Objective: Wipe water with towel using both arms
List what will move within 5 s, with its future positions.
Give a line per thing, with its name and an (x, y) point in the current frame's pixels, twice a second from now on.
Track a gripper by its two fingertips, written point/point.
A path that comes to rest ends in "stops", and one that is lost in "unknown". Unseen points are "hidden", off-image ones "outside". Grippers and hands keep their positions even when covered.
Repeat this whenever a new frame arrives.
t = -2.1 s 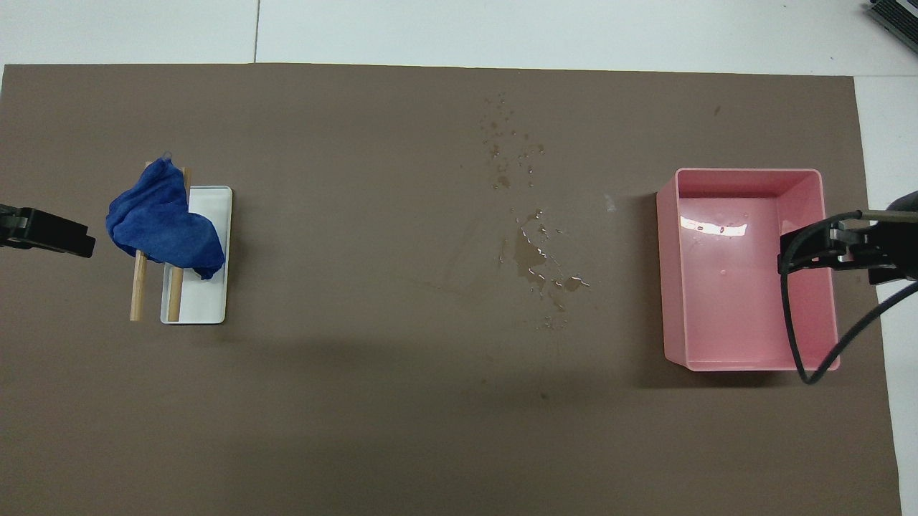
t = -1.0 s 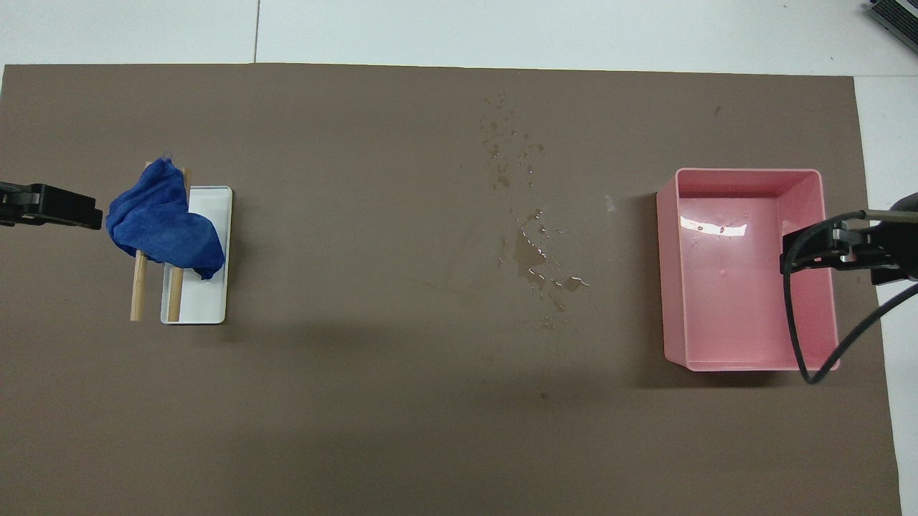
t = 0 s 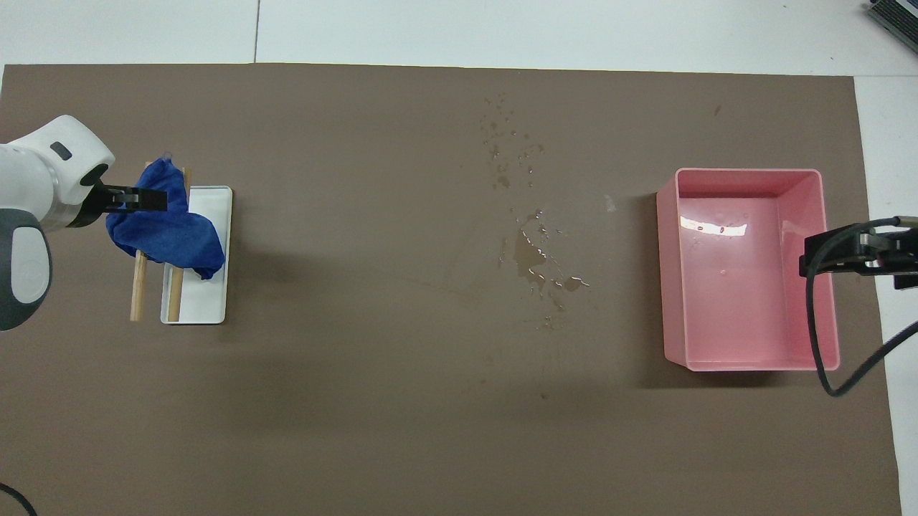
blue towel: (163, 222) (164, 222) (165, 221) (164, 221) (163, 227) (208, 233) (292, 240) (361, 210) (429, 204) (472, 216) (476, 231)
robot's left gripper: (158, 202)/(96, 201) (166, 202)/(106, 202) (161, 203)/(127, 203) (144, 202)/(134, 202) (131, 207)/(123, 209) (164, 221)/(157, 228) (253, 219)/(250, 229) (321, 192)/(323, 202) (392, 188)/(395, 198) (453, 207)/(456, 218) (454, 219)/(458, 231)
robot's right gripper: (895, 279)/(806, 267) (881, 272)/(794, 262) (875, 255)/(790, 244) (867, 262)/(784, 252) (865, 266)/(782, 256) (863, 266)/(780, 257) (818, 270)/(742, 259) (729, 269)/(659, 244) (630, 271)/(579, 208) (522, 279)/(500, 197) (486, 287)/(466, 206)

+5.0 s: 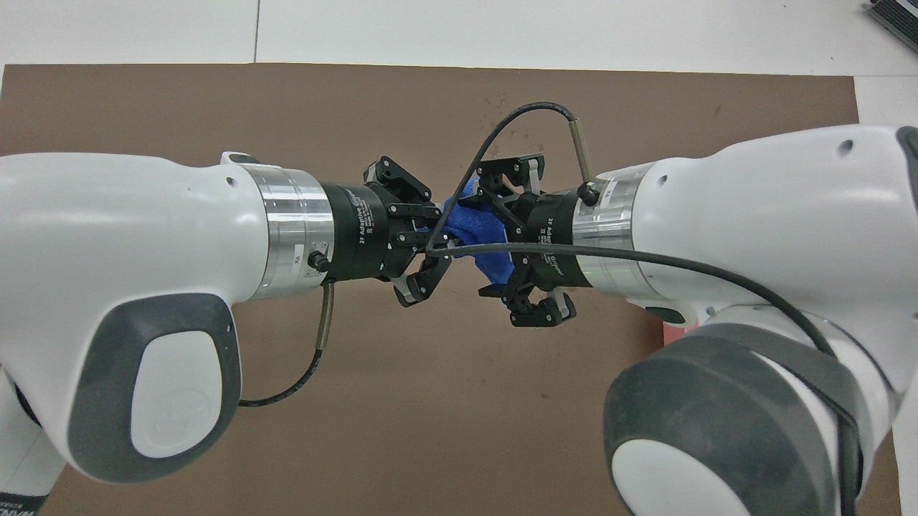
blue towel: (476, 232) (476, 232) (472, 224) (472, 234) (480, 237) (490, 196) (490, 156) (498, 166) (495, 197) (507, 224) (523, 244)
robot's left gripper: (455, 221)/(458, 232) (455, 237)/(459, 249) (452, 233)/(455, 245) (452, 231)/(456, 249) (415, 197)/(435, 270) (283, 142)/(315, 217) (191, 112)/(198, 194) (170, 138)/(128, 194) (152, 206)/(78, 213) (133, 237)/(53, 231) (132, 241)/(52, 236)
robot's right gripper: (486, 287)/(466, 206) (481, 251)/(471, 171) (471, 230)/(467, 200) (477, 235)/(472, 215) (489, 243)/(482, 225) (504, 180)/(497, 163) (498, 130)/(490, 118) (504, 154)/(493, 147) (504, 214)/(494, 208) (523, 239)/(513, 233) (543, 264)/(533, 257)

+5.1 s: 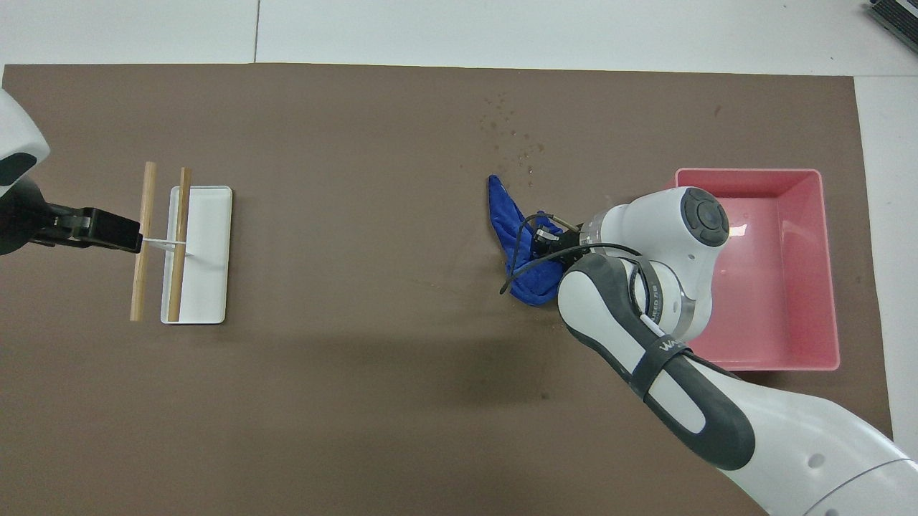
blue towel: (526, 248) (555, 298) (572, 325) (597, 334) (672, 324) (751, 307) (762, 261) (728, 272) (724, 277) stops
robot's right gripper: (546, 272)/(536, 265) (572, 316)/(561, 309) (590, 345)/(579, 338) (600, 324)/(587, 316) (686, 316)/(671, 307) (789, 288)/(771, 284) (772, 256)/(757, 254) (757, 265)/(727, 262) (822, 268)/(758, 260) (865, 262)/(788, 249) (885, 247)/(800, 231)

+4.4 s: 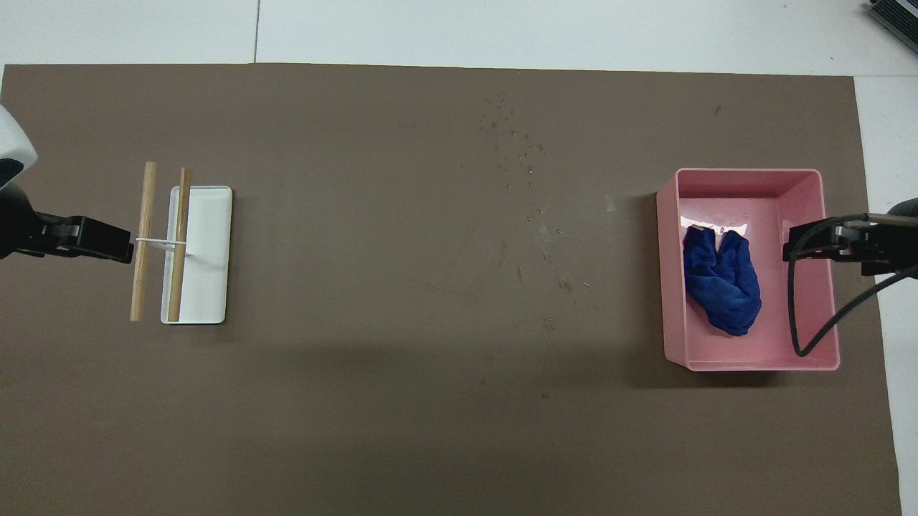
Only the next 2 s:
robot's right gripper: (861, 267)/(787, 254) (880, 250)/(796, 234) (894, 259)/(807, 243) (899, 273)/(812, 259) (893, 279)/(808, 266)

